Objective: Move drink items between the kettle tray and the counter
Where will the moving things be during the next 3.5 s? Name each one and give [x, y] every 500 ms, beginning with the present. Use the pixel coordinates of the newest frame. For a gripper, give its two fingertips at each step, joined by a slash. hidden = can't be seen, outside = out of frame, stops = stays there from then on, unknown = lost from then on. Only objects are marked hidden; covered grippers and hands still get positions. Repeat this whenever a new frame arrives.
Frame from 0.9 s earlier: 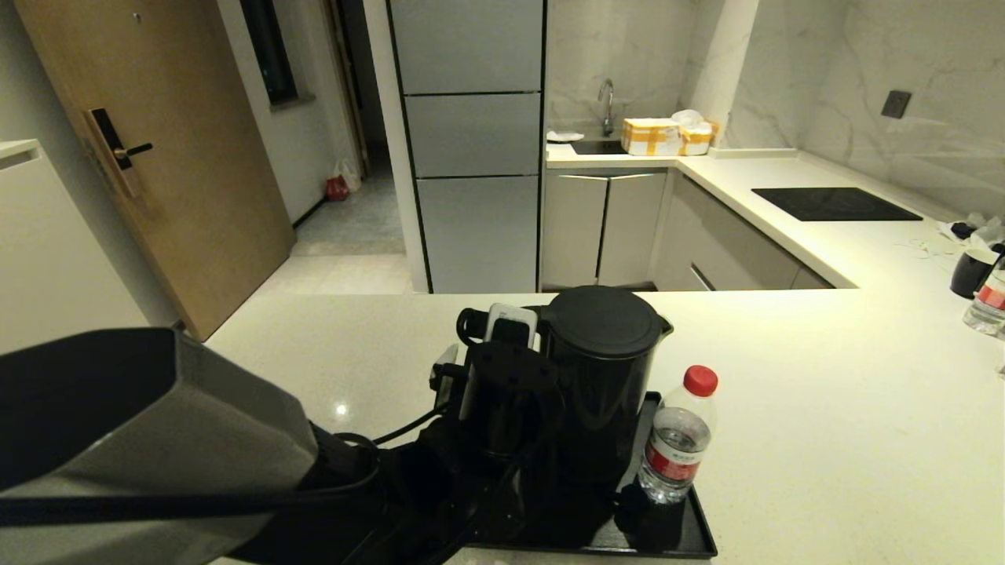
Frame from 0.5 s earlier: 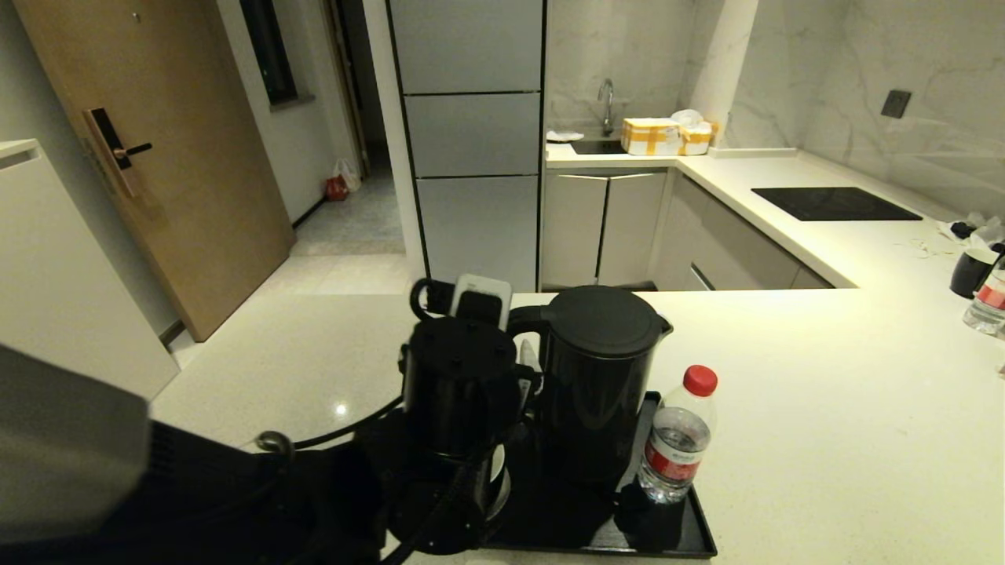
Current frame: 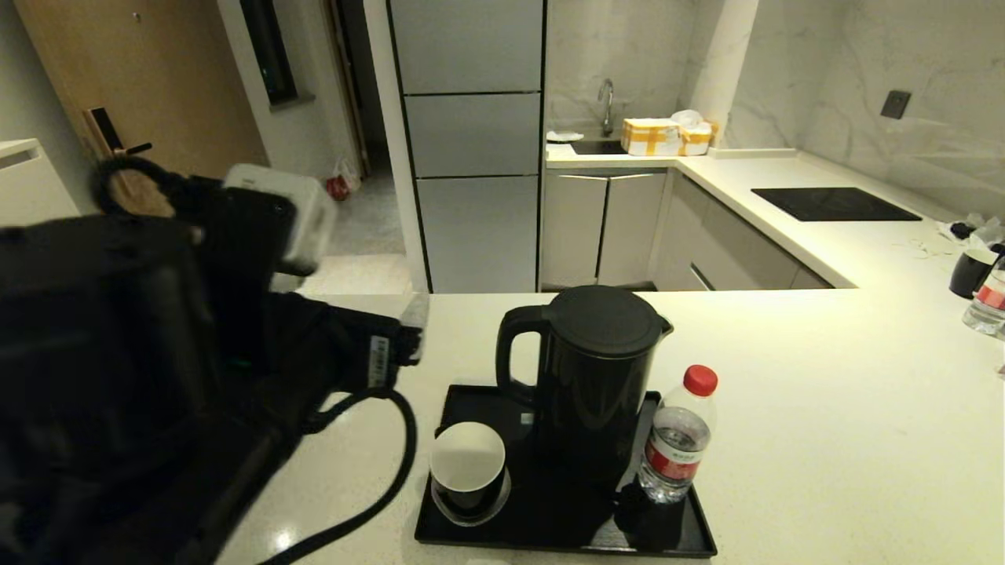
robot's left gripper: [289, 249]/[416, 270] outside/[63, 192] outside outside outside outside outside outside

